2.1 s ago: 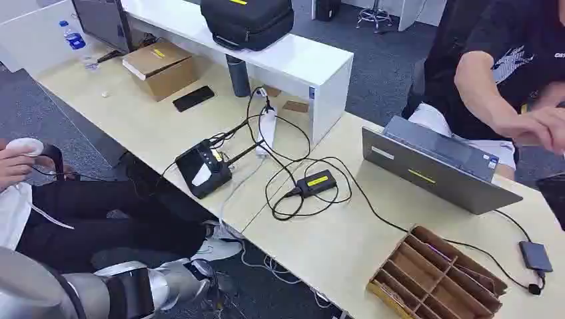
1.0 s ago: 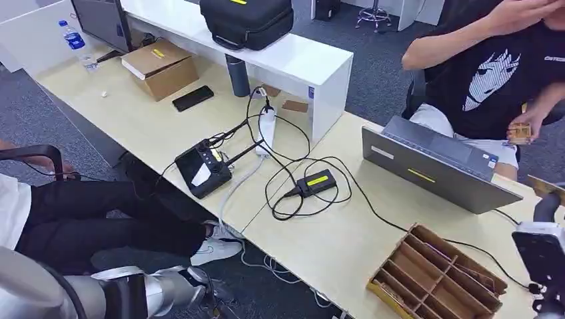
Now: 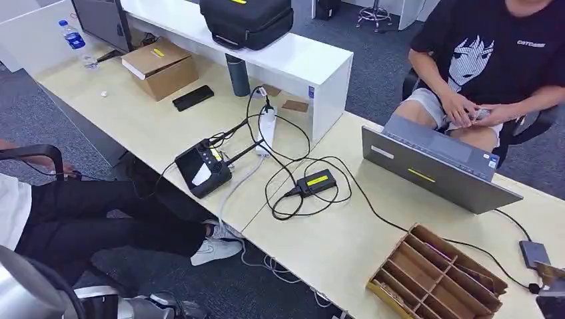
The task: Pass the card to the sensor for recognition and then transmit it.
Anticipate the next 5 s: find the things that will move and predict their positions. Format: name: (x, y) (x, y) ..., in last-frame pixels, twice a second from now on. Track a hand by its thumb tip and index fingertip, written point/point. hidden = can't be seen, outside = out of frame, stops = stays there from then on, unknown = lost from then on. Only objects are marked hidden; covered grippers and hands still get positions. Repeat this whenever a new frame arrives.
gold-brown card packet: (554, 276) hidden hidden hidden hidden hidden hidden hidden hidden (530, 154) (501, 132)
left robot hand: outside outside outside outside outside (212, 315)/(191, 318) (215, 314)/(194, 318) (215, 314)/(194, 318) outside (221, 311)/(197, 317) (228, 308)/(205, 315)
right robot hand: (556, 286)/(564, 278) outside outside outside outside outside outside outside outside (535, 163)/(543, 149) (496, 166)/(515, 142)
human hand (black shirt) on the left: (474, 108)/(475, 117) (481, 108)/(484, 119) (489, 109)/(494, 120) (496, 110)/(503, 122) (491, 108)/(497, 119) (481, 106)/(484, 119) (478, 106)/(480, 119) (483, 102)/(482, 119) (500, 97)/(495, 116) (508, 108)/(502, 119) (496, 118)/(490, 129)
human hand (black shirt) on the right: (480, 108)/(472, 122) (488, 108)/(481, 122) (497, 109)/(491, 122) (505, 109)/(500, 122) (501, 108)/(494, 122) (490, 108)/(485, 121) (486, 108)/(480, 121) (488, 107)/(483, 121) (496, 110)/(488, 124) (503, 116)/(493, 128) (500, 115)/(493, 126)

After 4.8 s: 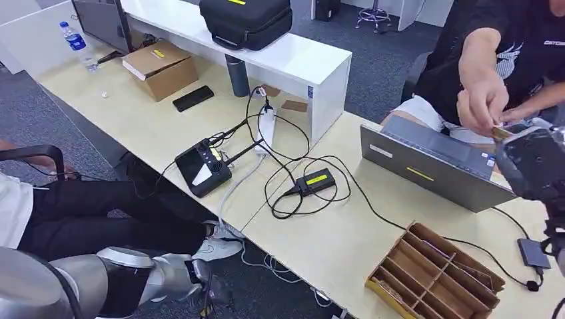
gold-brown card packet: (505, 135) (496, 128) (487, 121) (484, 115) (485, 113) (485, 113) (485, 113) (485, 112) (486, 113) stops
gold printed card packet: (477, 279) (477, 279) (477, 279) (477, 279) (477, 279) (477, 279) (478, 279) (485, 274) (496, 262) (506, 251) (516, 227)
left robot hand: (228, 308)/(205, 315) outside outside outside outside outside outside outside outside outside (198, 315)/(170, 318)
right robot hand: (503, 146)/(517, 129) (485, 195)/(513, 163) (467, 243)/(508, 196) (458, 278)/(508, 218) (446, 282)/(493, 222) (437, 280)/(484, 223) (443, 279)/(488, 227) (462, 277)/(496, 241) (480, 267)/(506, 237) (498, 256)/(516, 233) (515, 233)/(527, 215)
human hand (black shirt) on the left: (498, 121)/(491, 131) (493, 114)/(487, 126) (488, 107)/(484, 120) (486, 104)/(483, 117) (487, 105)/(484, 117) (489, 105)/(486, 116) (488, 104)/(486, 115) (488, 102)/(487, 115) stops
human hand (black shirt) on the right: (502, 115)/(495, 126) (497, 115)/(491, 126) (491, 115)/(486, 126) (490, 114)/(484, 126) (491, 114)/(484, 126) (491, 113)/(484, 125) (491, 113)/(484, 125) (491, 113)/(483, 124) (492, 113)/(483, 125) stops

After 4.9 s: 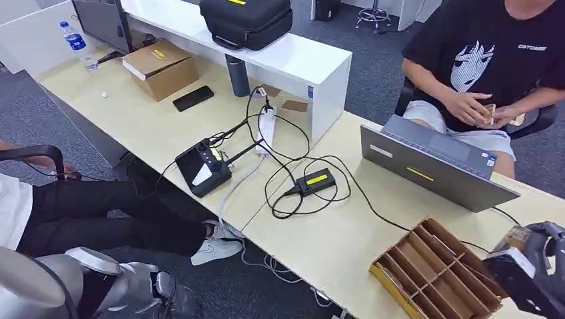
gold-brown card packet: (488, 114) (493, 122) hidden (486, 124) (483, 124) (484, 124) hidden hidden hidden (488, 112) (498, 106)
gold printed card packet: (515, 242) (521, 167) (522, 137) (501, 122) (483, 120) (514, 119) (516, 263) (480, 278) stops
left robot hand: (196, 315)/(168, 318) (207, 312)/(178, 318) (219, 303)/(191, 316) (223, 301)/(194, 316) (209, 308)/(181, 317) (198, 314)/(171, 318) (200, 314)/(172, 318) (200, 313)/(172, 318) (198, 307)/(168, 317) (196, 300)/(164, 315) (203, 307)/(177, 317)
right robot hand: (512, 248)/(524, 230) (527, 173)/(539, 154) (523, 146)/(526, 120) (482, 163)/(510, 112) (512, 219)/(539, 184) outside outside outside outside outside outside
human hand (black shirt) on the left: (490, 96)/(490, 116) (494, 113)/(488, 124) (502, 116)/(493, 127) (492, 112)/(486, 123) (480, 111)/(475, 122) (514, 112)/(503, 120) (524, 246)/(510, 248) (477, 264)/(461, 260) (484, 184)/(475, 189) (491, 103)/(490, 118) (500, 96)/(500, 109)
human hand (black shirt) on the right: (494, 114)/(484, 125) (502, 118)/(494, 130) (509, 114)/(499, 129) (501, 116)/(490, 129) (489, 118)/(482, 132) (496, 122)/(485, 132) (509, 118)/(499, 130) (517, 115)/(507, 126) (505, 113)/(496, 125) (493, 111)/(486, 124) (503, 104)/(491, 116)

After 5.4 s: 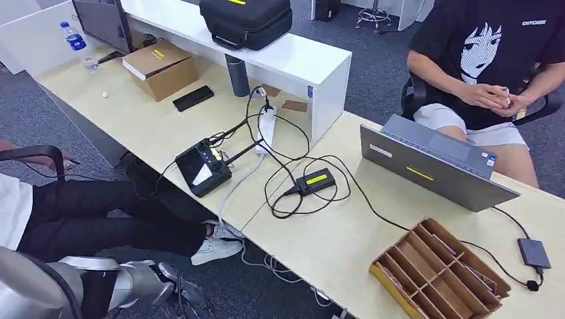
gold-brown card packet: (506, 101) (515, 92) (495, 88) (476, 84) (468, 84) (480, 88) (483, 91) (484, 94) (482, 94) (473, 90) (462, 88)
left robot hand: (209, 313)/(187, 318) (212, 315)/(192, 318) (209, 315)/(188, 318) (205, 315)/(184, 318) (205, 313)/(184, 318) (207, 311)/(181, 318) (212, 311)/(188, 318) (220, 312)/(197, 318) (224, 312)/(203, 318) (224, 311)/(203, 318) outside
human hand (black shirt) on the left: (508, 91)/(508, 102) (516, 83)/(521, 93) (495, 81)/(496, 92) (474, 79)/(472, 90) (476, 78)/(467, 88) (487, 82)/(481, 94) (491, 84)/(486, 97) (492, 86)/(487, 99) (489, 85)/(483, 99) (479, 82)/(469, 96) (468, 81)/(457, 92)
human hand (black shirt) on the right: (510, 98)/(496, 110) (519, 93)/(505, 108) (499, 91)/(485, 103) (480, 89)/(465, 99) (471, 86)/(456, 97) (484, 90)/(469, 101) (488, 93)/(473, 104) (490, 95)/(474, 106) (487, 96)/(471, 107) (474, 95)/(460, 104) (463, 92)/(449, 100)
human hand (white shirt): (72, 158)/(70, 167) (72, 157)/(71, 166) (73, 158)/(72, 167) (73, 159)/(74, 168) (74, 159)/(73, 167) (71, 159)/(68, 166) (65, 159)/(62, 167) (57, 161)/(57, 168) (57, 161)/(53, 169) (65, 160)/(58, 168) (71, 159)/(65, 167)

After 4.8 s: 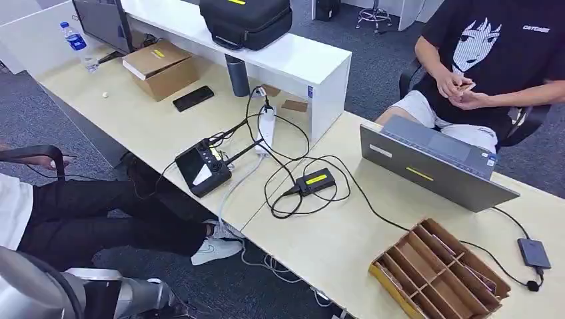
gold-brown card packet: (464, 88) (458, 87) (452, 87) (452, 87) (463, 89) (473, 92) (482, 95) (490, 99) (496, 101) (490, 98) (481, 97)
left robot hand: outside outside outside (217, 309)/(196, 318) (208, 303)/(182, 317) (200, 297)/(169, 316) (198, 292)/(172, 315) (201, 288)/(185, 315) (201, 287)/(192, 316) (200, 290)/(185, 317) (215, 289)/(202, 316)
human hand (black shirt) on the left: (471, 81)/(459, 93) (465, 82)/(453, 91) (460, 82)/(447, 89) (461, 83)/(447, 89) (470, 83)/(457, 93) (479, 84)/(467, 97) (488, 87)/(479, 101) (498, 93)/(491, 104) (504, 96)/(498, 106) (497, 90)/(489, 103) (491, 87)/(482, 98)
human hand (black shirt) on the right: (465, 93)/(451, 101) (458, 92)/(445, 99) (452, 91)/(440, 97) (452, 92)/(440, 96) (463, 95)/(450, 100) (473, 98)/(460, 103) (484, 98)/(471, 105) (495, 96)/(483, 107) (503, 96)/(490, 109) (499, 98)/(481, 109) (488, 100)/(470, 107)
human hand (white shirt): (71, 159)/(64, 167) (71, 159)/(66, 167) (72, 159)/(67, 167) (71, 160)/(68, 169) (69, 164)/(68, 173) (67, 168)/(69, 176) (66, 171)/(68, 179) (64, 172)/(67, 180) (65, 173)/(67, 181) (71, 167)/(73, 177) (74, 163)/(77, 171)

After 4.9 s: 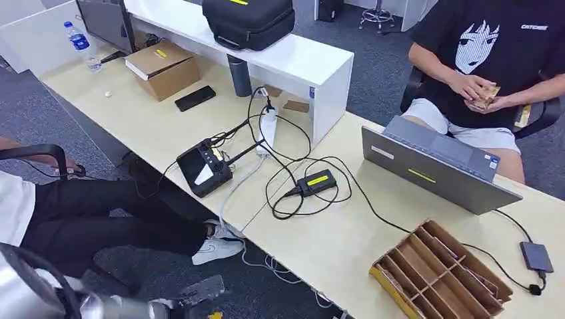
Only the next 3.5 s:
gold-brown card packet: (485, 97) (469, 99) (460, 92) (450, 88) (454, 89) (466, 90) (472, 95) (475, 95)
left robot hand: (221, 286)/(212, 315) (194, 305)/(162, 318) (202, 311)/(174, 318) (206, 301)/(185, 318) (199, 292)/(179, 318) (194, 294)/(174, 318) stops
human hand (black shirt) on the left: (495, 85)/(486, 97) (474, 94)/(465, 102) (468, 84)/(455, 93) (461, 82)/(446, 89) (462, 84)/(448, 92) (471, 84)/(459, 95) (476, 91)/(467, 101) (481, 90)/(471, 102)
human hand (black shirt) on the right: (492, 100)/(472, 108) (474, 100)/(462, 106) (463, 97)/(449, 101) (452, 93)/(438, 97) (455, 95)/(440, 98) (467, 98)/(450, 102) (475, 100)/(461, 106) (480, 100)/(462, 106)
human hand (white shirt): (75, 163)/(79, 171) (72, 165)/(67, 173) (69, 169)/(70, 177) stops

